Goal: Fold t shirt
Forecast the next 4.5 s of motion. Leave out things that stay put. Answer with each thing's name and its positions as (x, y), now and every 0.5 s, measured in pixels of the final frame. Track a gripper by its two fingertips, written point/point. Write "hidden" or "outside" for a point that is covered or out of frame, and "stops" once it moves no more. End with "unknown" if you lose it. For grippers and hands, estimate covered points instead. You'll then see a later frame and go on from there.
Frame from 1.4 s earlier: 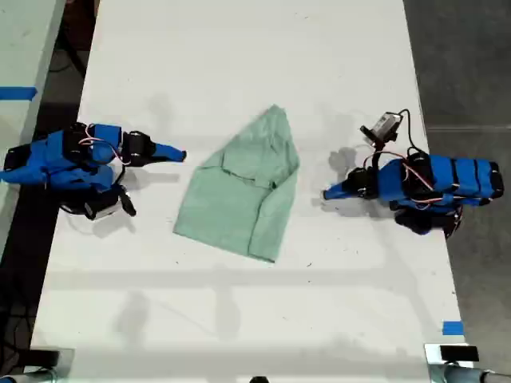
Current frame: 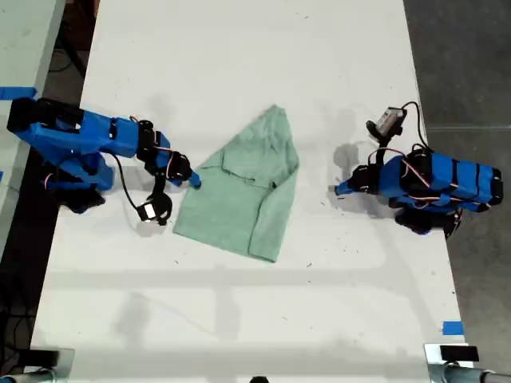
left gripper: (200, 184)/(196, 188) (216, 192)/(211, 194) (236, 198)/(232, 200) (253, 188)/(249, 193) (196, 146)/(192, 152) (191, 154)/(187, 159) (186, 162)/(183, 167) (183, 167)/(180, 172) stops

